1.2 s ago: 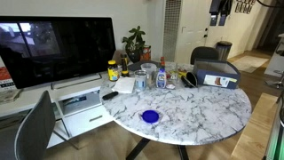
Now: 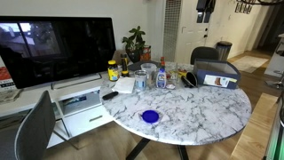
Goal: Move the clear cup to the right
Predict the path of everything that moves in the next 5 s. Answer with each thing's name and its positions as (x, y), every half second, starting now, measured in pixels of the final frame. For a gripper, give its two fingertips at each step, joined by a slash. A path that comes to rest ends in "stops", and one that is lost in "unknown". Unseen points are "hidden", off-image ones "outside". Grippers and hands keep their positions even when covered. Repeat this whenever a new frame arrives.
clear plastic cup: (149, 73) (149, 73) (149, 73) (149, 73) (149, 73) (149, 73) (149, 73) (149, 70) (148, 63) (148, 56) (152, 54)
gripper: (205, 23)/(199, 24) (173, 30)/(166, 30) (156, 41)/(146, 42) (151, 45)/(140, 47) (149, 53)/(138, 53) (150, 64)/(138, 64) (146, 68)/(138, 68) (143, 68)/(141, 68) (140, 61)/(140, 61) (141, 49)/(140, 49) (145, 44)/(144, 44)

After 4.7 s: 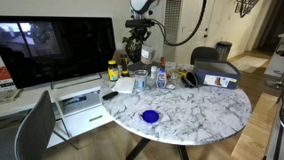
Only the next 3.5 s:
clear plastic cup: (148, 53) (155, 54) (166, 65) (176, 79) (177, 86) (174, 88) (173, 90) (172, 90)
gripper: (143, 45)/(143, 45) (147, 44)/(146, 44) (159, 54)/(158, 54) (170, 73)/(169, 73) (172, 78)/(171, 78) (169, 80)/(168, 80) (166, 80)/(161, 80) (171, 64)/(157, 64)

